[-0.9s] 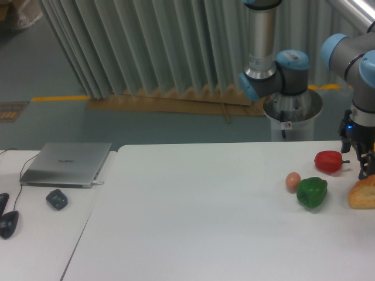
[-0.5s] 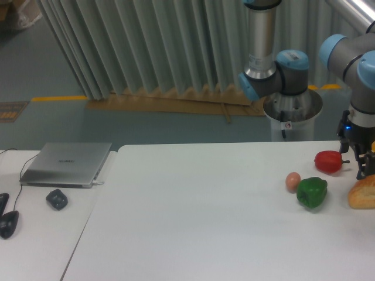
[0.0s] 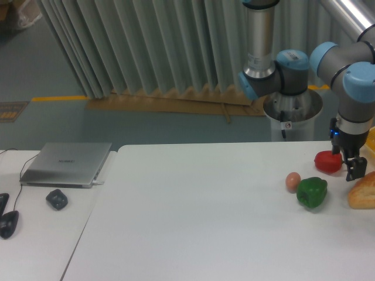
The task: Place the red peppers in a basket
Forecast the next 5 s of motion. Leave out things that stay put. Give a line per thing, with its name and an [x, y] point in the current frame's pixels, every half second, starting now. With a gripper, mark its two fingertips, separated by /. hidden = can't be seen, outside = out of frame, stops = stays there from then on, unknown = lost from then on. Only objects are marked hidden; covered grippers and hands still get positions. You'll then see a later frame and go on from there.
red bell pepper: [329, 162] [329, 162] [329, 162] [329, 162] [329, 162] [329, 162] [329, 164] [331, 164] [339, 156] [361, 152] hidden
gripper: [350, 177]/[336, 153] [338, 174]/[326, 150] [329, 171]/[321, 147] [336, 168]/[334, 142] [337, 171]/[336, 145] [334, 174]/[332, 148] [333, 175]/[332, 150] [336, 170]/[335, 156] [341, 164]/[339, 150] [370, 158]/[365, 144] outside

